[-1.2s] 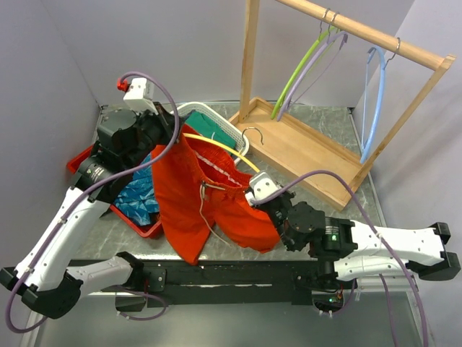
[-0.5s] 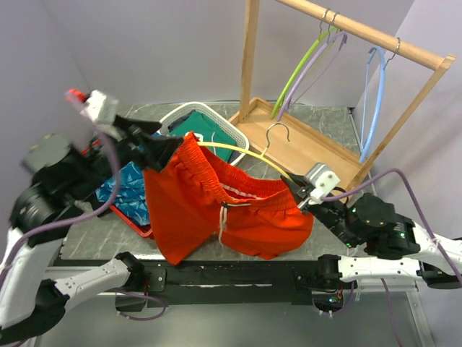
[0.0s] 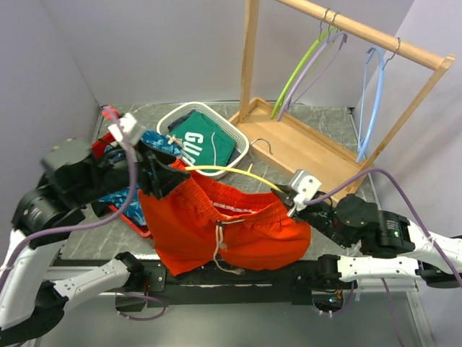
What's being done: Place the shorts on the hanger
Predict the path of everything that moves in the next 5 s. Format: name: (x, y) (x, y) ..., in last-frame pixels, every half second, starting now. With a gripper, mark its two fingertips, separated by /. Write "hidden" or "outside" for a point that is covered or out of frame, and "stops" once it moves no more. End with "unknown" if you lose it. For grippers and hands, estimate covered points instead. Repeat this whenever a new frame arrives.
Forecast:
orange shorts: (220, 226) (223, 232) (224, 236) (226, 236) (222, 220) (218, 204) (223, 177) (234, 147) (244, 117) (250, 106) (253, 112)
yellow hanger: (235, 186) (231, 195) (232, 199) (236, 199) (227, 176) (217, 153) (222, 117) (238, 78) (258, 39) (267, 29) (272, 37)
robot's left gripper: (177, 158)/(190, 173) (182, 184)/(191, 199) (182, 191)/(189, 206) (187, 200)/(188, 202) (186, 194)/(188, 197) (178, 173)/(181, 175) (188, 135)/(191, 136) (214, 96)/(218, 97) (233, 61)/(236, 62) (242, 50)/(245, 51) (243, 59)/(254, 63)
robot's right gripper: (272, 186)/(273, 185) (269, 190)/(270, 189) (271, 192)/(272, 191) (274, 191)/(275, 189) (281, 169)/(304, 161) (278, 177)/(297, 178) (280, 178)/(297, 181) (282, 178)/(298, 180) (281, 176)/(297, 178) stops

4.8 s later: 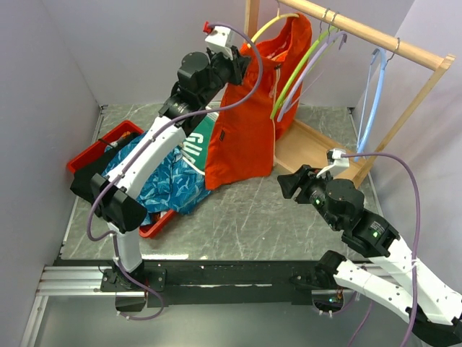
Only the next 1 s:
robot's left gripper: (247, 56)/(250, 57) (224, 58)/(251, 65) (185, 122)/(210, 120)
robot's right gripper: (278, 176)/(294, 177) (278, 176)/(294, 177) (269, 181)/(288, 182)

